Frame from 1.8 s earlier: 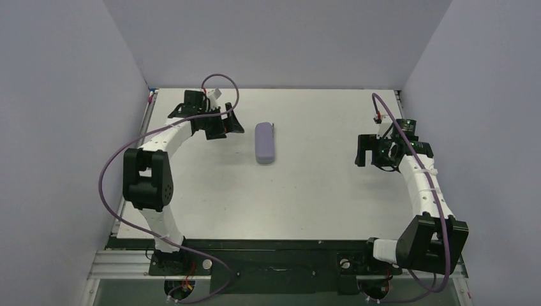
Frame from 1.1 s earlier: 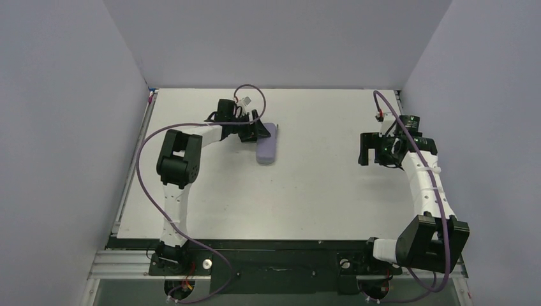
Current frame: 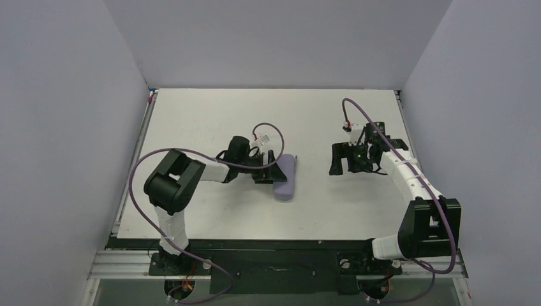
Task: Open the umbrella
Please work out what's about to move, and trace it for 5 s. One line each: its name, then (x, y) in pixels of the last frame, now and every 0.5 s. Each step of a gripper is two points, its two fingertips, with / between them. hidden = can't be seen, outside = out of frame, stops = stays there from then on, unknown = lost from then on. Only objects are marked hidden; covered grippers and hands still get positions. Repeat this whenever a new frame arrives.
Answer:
lavender zippered umbrella case: (285, 177) (292, 179) (293, 180) (295, 185) (300, 194) (308, 195) (313, 193) (318, 192) stops
robot's left gripper: (277, 182)/(287, 179) (281, 189)/(288, 191) (209, 147)/(223, 144) (202, 151)/(218, 148) (229, 178)/(240, 187) (258, 201)/(259, 216) (270, 212)/(272, 220) (282, 206)/(283, 211) (291, 198)/(292, 203) (291, 198)/(291, 198) (293, 203)/(293, 203)
robot's right gripper: (329, 173)/(348, 172) (319, 182)/(338, 176) (293, 187)/(310, 175) (293, 191)/(300, 181) (308, 199)/(302, 188) (317, 198)/(307, 190) (326, 194)/(318, 185) stops

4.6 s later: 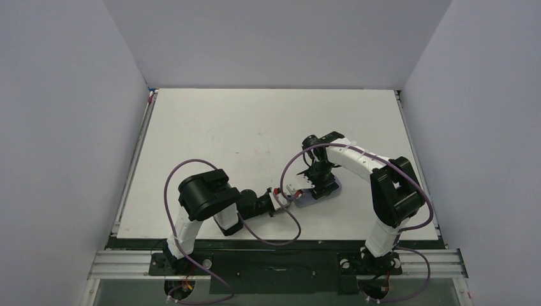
lavender zippered umbrella case: (318, 191) (317, 193) (316, 195) (311, 194) (304, 188) stops
robot's left gripper: (291, 198)/(291, 198) (294, 206)/(294, 206) (293, 204)/(293, 204) (290, 204)/(290, 204) (299, 209)/(299, 209) (276, 188)/(280, 195) (270, 183)/(275, 190) (279, 180)/(281, 183) (279, 181)/(279, 181) (273, 175)/(277, 181) (280, 179)/(280, 181)
robot's right gripper: (326, 195)/(318, 185) (326, 196)/(319, 186) (324, 200)/(320, 190) (319, 202)/(319, 191) (306, 195)/(309, 185) (303, 194)/(311, 179) (308, 195)/(316, 186) stops

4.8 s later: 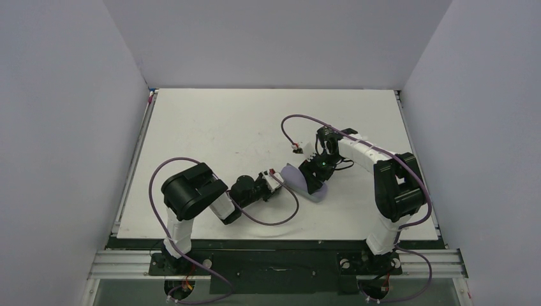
robot's left gripper: (278, 179)/(281, 182) (279, 179)/(279, 179) (280, 184)/(280, 184) (283, 187)/(283, 187) (288, 201)/(288, 201) (273, 187)/(278, 193) (272, 176)/(278, 183) (277, 175)/(282, 182) (281, 181)/(281, 181) (281, 187)/(281, 187) (279, 191)/(279, 191)

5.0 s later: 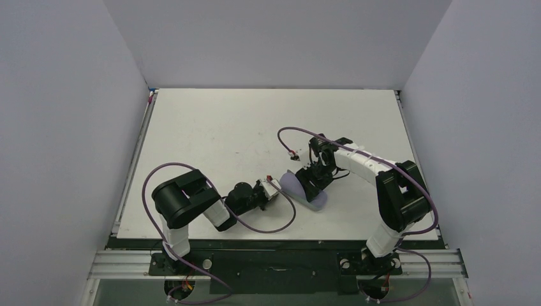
robot's left gripper: (278, 192)/(278, 192) (285, 190)/(285, 190) (278, 185)/(278, 185) (280, 184)/(280, 184) (279, 182)/(279, 182) (292, 204)/(292, 204) (273, 187)/(278, 194) (274, 176)/(281, 183) (279, 178)/(279, 178) (288, 191)/(288, 191) (297, 200)/(297, 200)

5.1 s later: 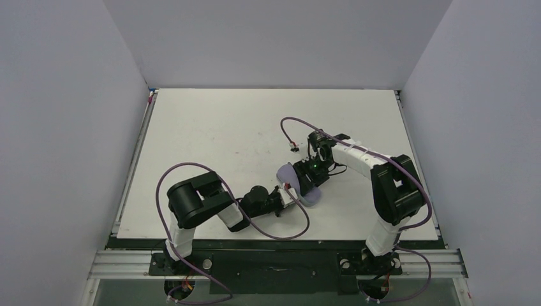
lavender zippered umbrella case: (299, 185) (299, 182) (297, 178) (298, 176) (298, 176) (298, 176) (300, 174) (300, 175) (302, 175) (304, 180) (305, 180)
robot's left gripper: (297, 201)/(297, 201) (291, 193)/(294, 200) (287, 193)/(292, 203) (293, 189)/(295, 193) (285, 188)/(287, 192) (291, 182)/(294, 188) (294, 183)/(294, 183) (298, 194)/(298, 194) (297, 199)/(297, 199) (286, 195)/(286, 195) (281, 188)/(281, 188)
robot's right gripper: (302, 194)/(309, 191) (300, 190)/(308, 189) (298, 188)/(306, 187) (298, 186)/(307, 185) (299, 186)/(307, 184) (299, 186)/(307, 184) (301, 185)/(309, 183) (300, 185)/(309, 184) (300, 182)/(309, 183) (314, 183)/(326, 173) (313, 173)/(315, 156)

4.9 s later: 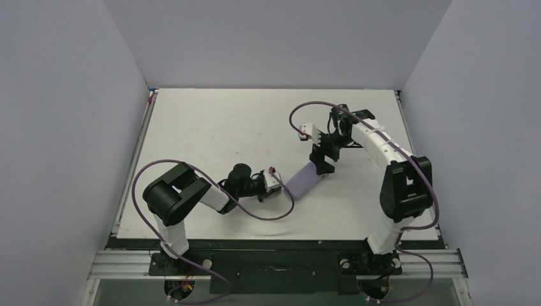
lavender zippered umbrella case: (305, 180) (307, 183) (307, 184) (308, 185) (304, 182) (303, 180) (298, 185) (294, 189) (292, 191) stops
robot's left gripper: (281, 189)/(281, 189) (281, 188)/(281, 188) (281, 198)/(281, 198) (290, 202)/(290, 202) (301, 195)/(301, 195) (291, 190)/(296, 200) (265, 175)/(277, 184) (253, 166)/(269, 172) (256, 172)/(271, 176) (255, 186)/(267, 191) (249, 188)/(261, 192)
robot's right gripper: (316, 174)/(319, 158) (306, 183)/(306, 171) (306, 184)/(309, 174) (305, 185)/(311, 177) (300, 181)/(308, 176) (299, 178)/(310, 175) (298, 182)/(305, 180) (290, 192)/(294, 189) (283, 201)/(288, 195) (290, 186)/(298, 177) (288, 195)/(297, 183)

